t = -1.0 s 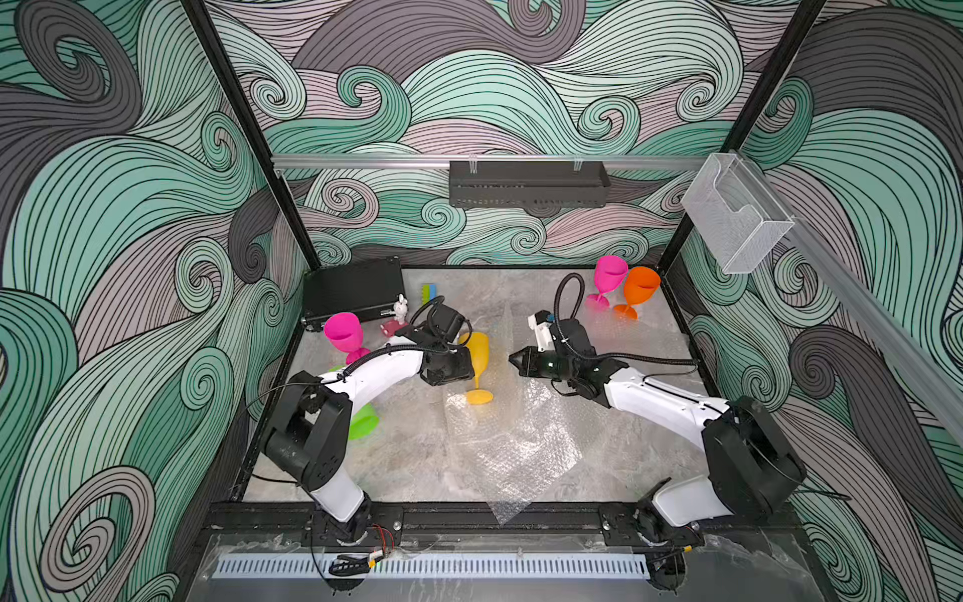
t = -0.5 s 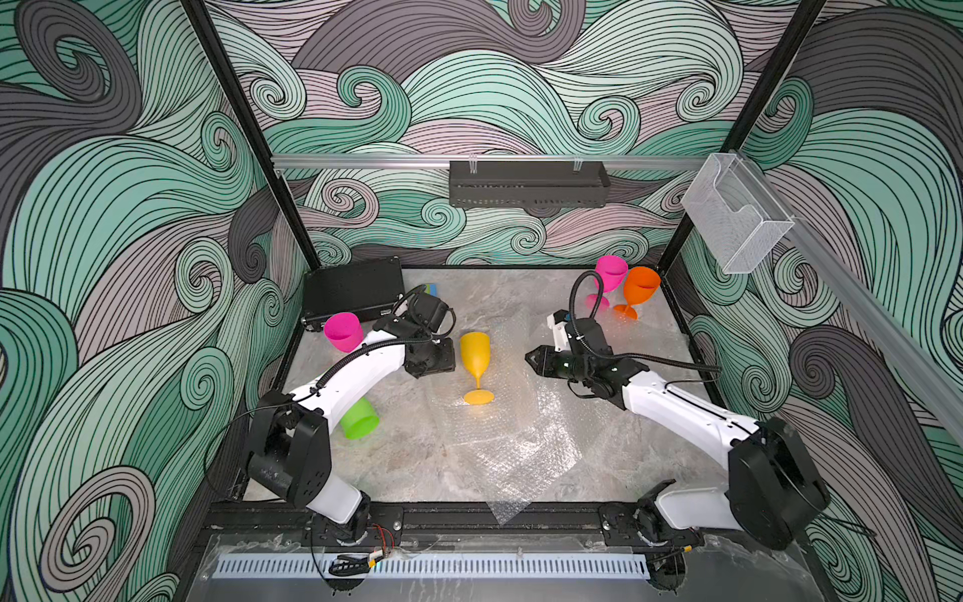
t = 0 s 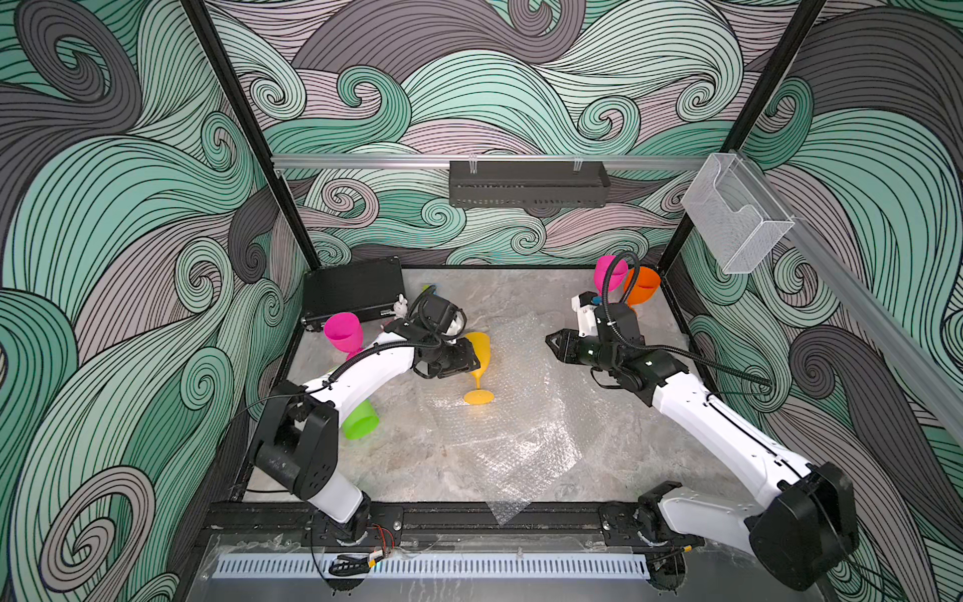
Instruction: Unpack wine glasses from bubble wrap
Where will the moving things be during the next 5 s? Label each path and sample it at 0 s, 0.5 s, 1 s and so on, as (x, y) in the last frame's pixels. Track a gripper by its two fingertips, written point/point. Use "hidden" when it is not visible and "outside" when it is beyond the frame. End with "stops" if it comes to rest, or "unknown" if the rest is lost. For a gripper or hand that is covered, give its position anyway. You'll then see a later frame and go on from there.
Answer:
yellow plastic wine glass: (477, 366) (477, 366) (481, 363) (479, 361) (486, 355) (500, 363) (502, 357) (504, 350) (507, 324) (512, 293) (485, 290)
robot's left gripper: (462, 370)/(479, 365) (470, 380)/(485, 376) (481, 384)/(485, 382) (479, 384)/(482, 384) (476, 379)/(479, 380) (480, 378)/(483, 380) (481, 368)/(484, 371) (480, 365)/(487, 373) (466, 348)/(490, 366) (436, 345)/(465, 350) (419, 358)/(446, 356)
robot's right gripper: (546, 339)/(556, 340) (528, 352)/(537, 352) (520, 352)/(528, 353) (516, 343)/(523, 344) (526, 327)/(535, 330) (523, 336)/(532, 342) (523, 344)/(528, 347) (523, 346)/(524, 346) (530, 312)/(530, 312) (536, 279)/(537, 279) (501, 273)/(502, 273)

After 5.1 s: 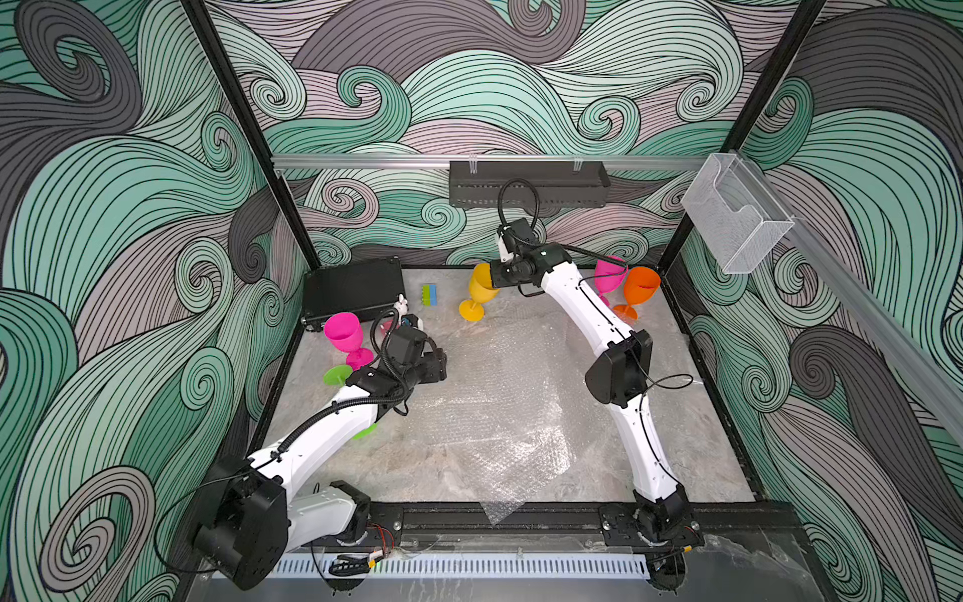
robot's left gripper: (418, 361)/(445, 358) (419, 363)/(445, 359) (419, 365)/(445, 361) (419, 366)/(445, 362) (420, 369)/(446, 365) (413, 352)/(440, 348) (408, 344)/(436, 340) (381, 338)/(411, 336) (364, 352)/(397, 350) (368, 353)/(399, 352) (362, 346)/(393, 347)
robot's right gripper: (499, 275)/(500, 275) (497, 281)/(498, 281) (490, 285)/(494, 284) (483, 285)/(494, 282) (488, 278)/(499, 275) (517, 281)/(535, 276) (550, 322)/(570, 318) (582, 336)/(622, 335) (605, 341)/(646, 346) (610, 352)/(650, 358) (613, 344)/(651, 351)

